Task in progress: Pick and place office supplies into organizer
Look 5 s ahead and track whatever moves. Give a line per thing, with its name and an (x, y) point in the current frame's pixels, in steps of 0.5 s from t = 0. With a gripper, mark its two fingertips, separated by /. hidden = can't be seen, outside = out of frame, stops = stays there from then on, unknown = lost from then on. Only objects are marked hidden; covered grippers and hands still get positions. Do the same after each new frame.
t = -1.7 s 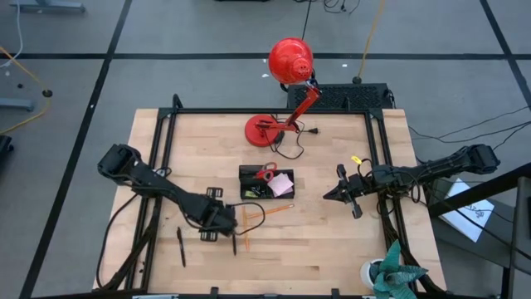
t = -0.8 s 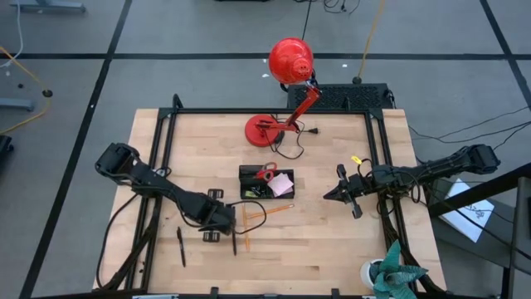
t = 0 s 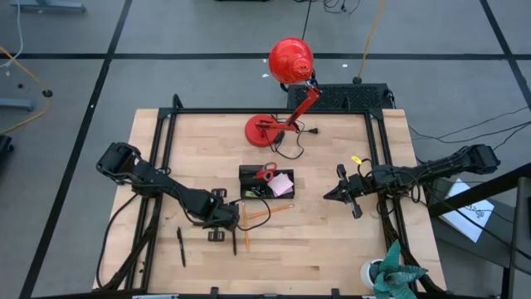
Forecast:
black pen: hidden hidden hidden hidden hidden (241, 193) (264, 169) (263, 170) (261, 172) (257, 173) (254, 173)
robot's left gripper: (227, 216)/(226, 219) (224, 217)/(224, 220) (225, 215)/(224, 221) (225, 218)/(225, 221) (236, 205)/(235, 207) (253, 184)/(253, 186) (267, 166)/(267, 169) (267, 166)/(267, 168) (269, 166)/(269, 169) (268, 166)/(269, 171) (261, 155)/(263, 165)

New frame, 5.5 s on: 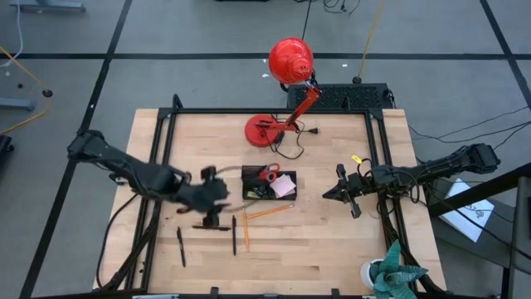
black pen: (212, 228) hidden hidden hidden hidden hidden hidden (264, 183) (267, 174) stops
black pen: (234, 235) (234, 235) (234, 235) (238, 236) (244, 237) stops
robot's left gripper: (231, 193)/(232, 204) (227, 219)/(227, 229) (223, 223)/(223, 233) (223, 225)/(222, 235) (227, 233)/(227, 234) (231, 236)/(231, 237) (244, 231)/(244, 233) (269, 180)/(269, 181) (272, 172)/(272, 173) (265, 172)/(266, 173) (264, 169)/(265, 174)

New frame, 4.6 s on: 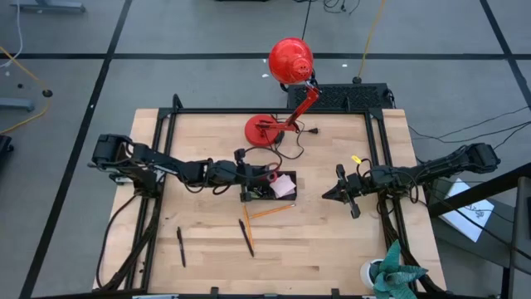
robot's left gripper: (265, 172)/(265, 173) (264, 169)/(265, 175) (267, 168)/(268, 176) (262, 181)/(263, 189) (216, 228)/(217, 236) (190, 258)/(194, 264) (176, 246)/(183, 248) (182, 238)/(191, 241) (175, 239)/(190, 241) (178, 237)/(191, 239) (187, 237)/(191, 238)

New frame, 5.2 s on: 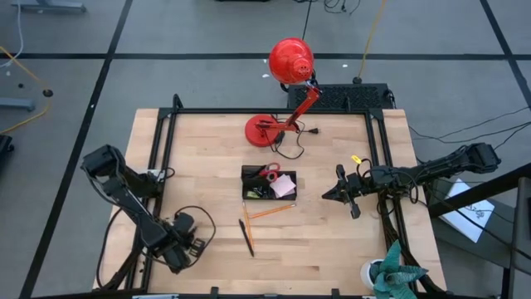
black pen: hidden (223, 217) (253, 184) (269, 167) (261, 168) stops
robot's left gripper: (193, 234)/(195, 236) (228, 215)/(228, 216) (260, 182)/(261, 183) (270, 166)/(271, 167) (262, 166)/(262, 167) (263, 167)/(264, 169) (263, 168)/(263, 169) (263, 166)/(265, 172) (271, 204)/(272, 211) (273, 210)/(274, 216) (270, 219)/(270, 226)

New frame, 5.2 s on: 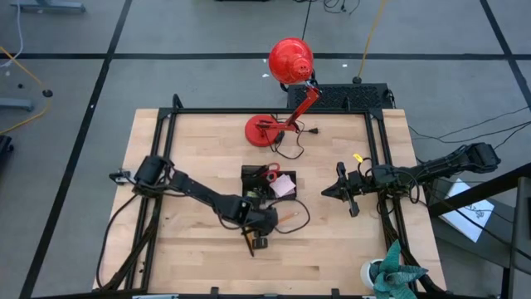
robot's left gripper: (268, 226)/(268, 232) (275, 228)/(276, 235) (294, 212)/(296, 219) (293, 217)/(295, 224) (289, 221)/(290, 225) (296, 224)/(296, 226) (303, 221)/(303, 221) (306, 216)/(306, 220) (307, 206)/(306, 215) (305, 198)/(304, 208) (300, 192)/(301, 202)

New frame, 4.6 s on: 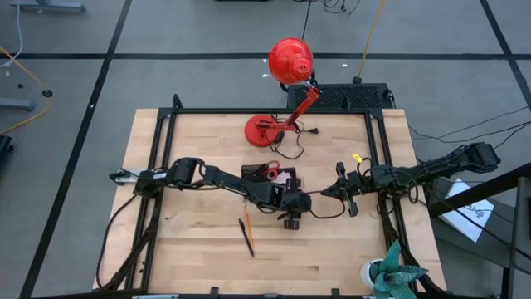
black pen: (246, 238) (246, 238) (246, 238) (246, 238) (246, 238) (246, 238) (246, 238) (246, 238) (246, 238) (253, 231) (253, 225)
orange pencil: (248, 226) (248, 226) (248, 226) (248, 226) (248, 226) (248, 226) hidden hidden hidden (253, 218) (258, 216)
robot's left gripper: (304, 197)/(304, 206) (299, 195)/(300, 205) (295, 209)/(296, 211) (301, 211)/(301, 212) (306, 211)/(306, 211) (274, 205)/(274, 206) (243, 216)/(243, 220) (244, 225)/(243, 230) stops

